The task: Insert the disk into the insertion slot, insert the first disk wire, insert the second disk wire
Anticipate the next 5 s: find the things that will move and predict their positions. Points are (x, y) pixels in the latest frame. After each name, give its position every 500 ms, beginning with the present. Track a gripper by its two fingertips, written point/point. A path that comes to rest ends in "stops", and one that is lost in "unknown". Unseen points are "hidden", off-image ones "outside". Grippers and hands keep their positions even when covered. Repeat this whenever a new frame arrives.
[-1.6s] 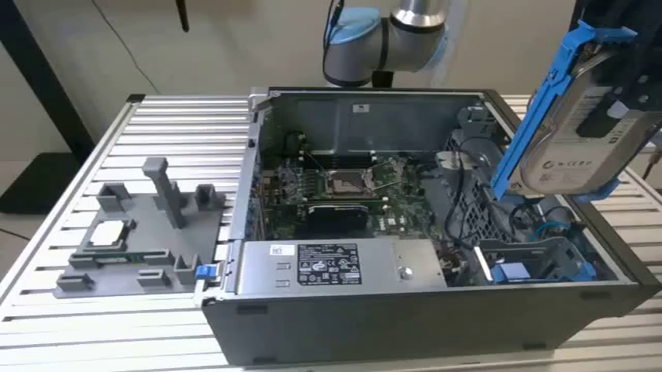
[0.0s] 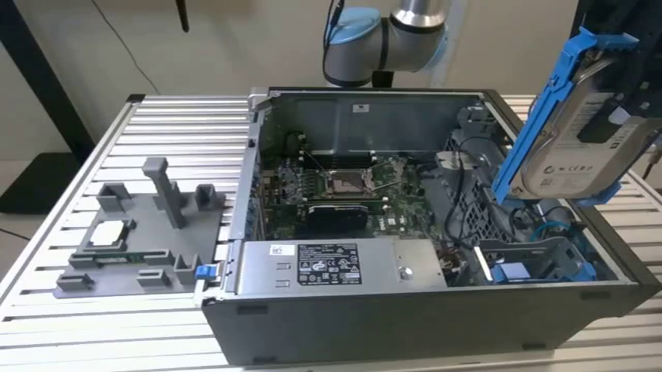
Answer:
hard disk in blue caddy: (585, 124) (585, 132) (585, 140) (585, 148) (585, 156) (583, 165) (580, 173) (577, 182) (573, 190) (569, 196) (566, 202)
gripper: (580, 132)/(580, 132) (582, 139)/(582, 139) (582, 148)/(582, 148) (578, 156)/(578, 156) (580, 165)/(580, 165) (578, 172)/(578, 172) (576, 179)/(576, 179) (572, 185)/(572, 185) (569, 191)/(569, 191) (565, 197)/(565, 197) (561, 201)/(561, 201)

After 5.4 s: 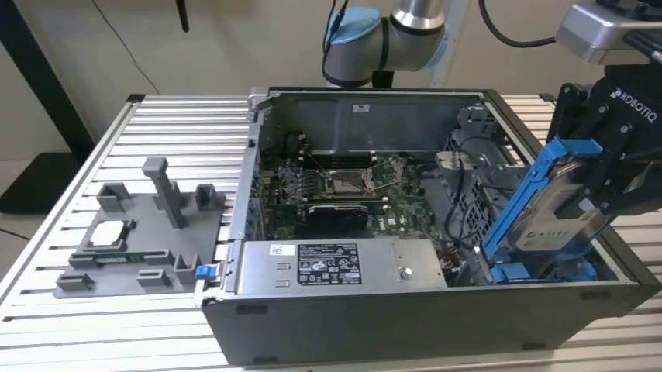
hard disk in blue caddy: (563, 207) (559, 211) (556, 216) (553, 221) (549, 226) (547, 229) (539, 239) (511, 278) stops
gripper: (558, 205)/(558, 205) (556, 209)/(556, 209) (553, 212)/(553, 212) (548, 217)/(548, 217) (544, 223)/(544, 223) (541, 227)/(541, 227) (528, 190)/(571, 254) (531, 184)/(576, 249) (534, 175)/(580, 239) (527, 165)/(571, 226) (525, 167)/(567, 226)

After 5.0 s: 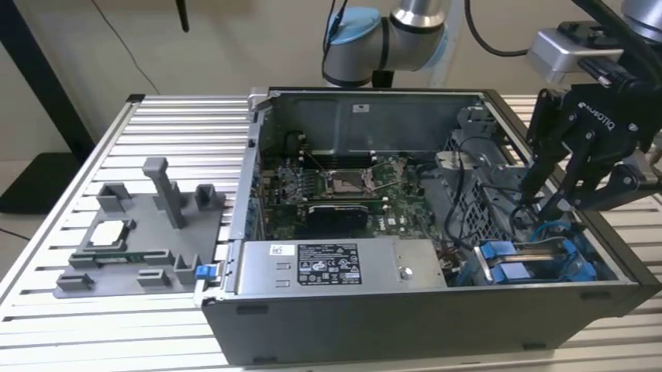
gripper: (525, 167)/(567, 226) (521, 167)/(563, 226) (519, 165)/(559, 224) (531, 199)/(531, 199) (530, 197)/(530, 197) (530, 197)/(530, 197) (532, 199)/(532, 199) (538, 204)/(538, 204) (542, 214)/(542, 214) (543, 218)/(543, 218) (544, 220)/(544, 220)

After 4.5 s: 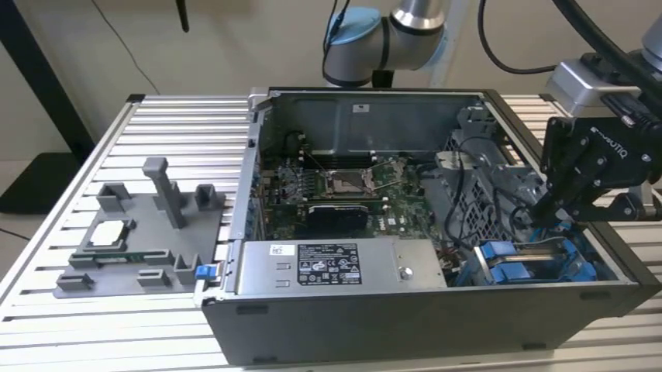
gripper: (543, 218)/(543, 218) (544, 220)/(544, 220) (544, 220)/(544, 220) (544, 224)/(544, 224) (543, 228)/(543, 228) (545, 232)/(545, 232) (549, 234)/(549, 234) stops

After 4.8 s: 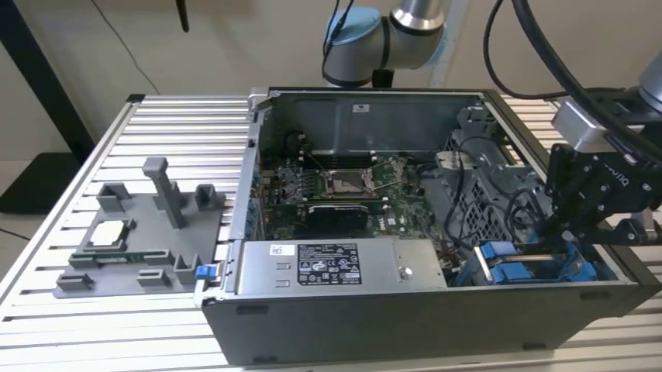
gripper: (549, 238)/(549, 238) (548, 237)/(548, 237) (547, 237)/(547, 237) (546, 239)/(546, 239) (541, 229)/(553, 250) (539, 198)/(577, 259) (545, 189)/(586, 251) (550, 182)/(592, 244) (550, 182)/(592, 244) (555, 181)/(597, 243) (566, 181)/(610, 242)

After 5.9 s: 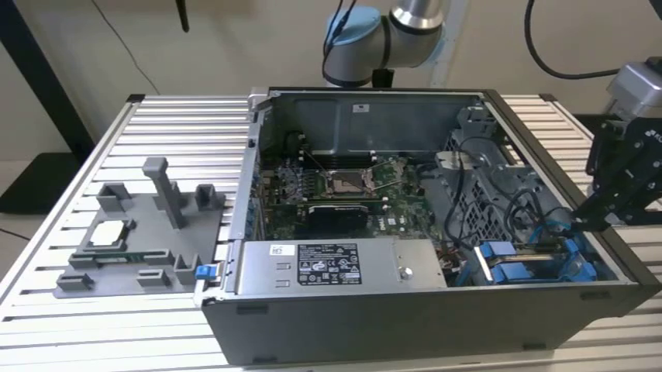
gripper: (574, 185)/(618, 246) (571, 188)/(614, 249) (568, 190)/(611, 250) (567, 187)/(607, 248) (578, 221)/(578, 221) (578, 221)/(578, 221) (580, 216)/(580, 216) (579, 210)/(579, 210) (574, 205)/(574, 205) (561, 204)/(561, 204) (544, 203)/(544, 203)

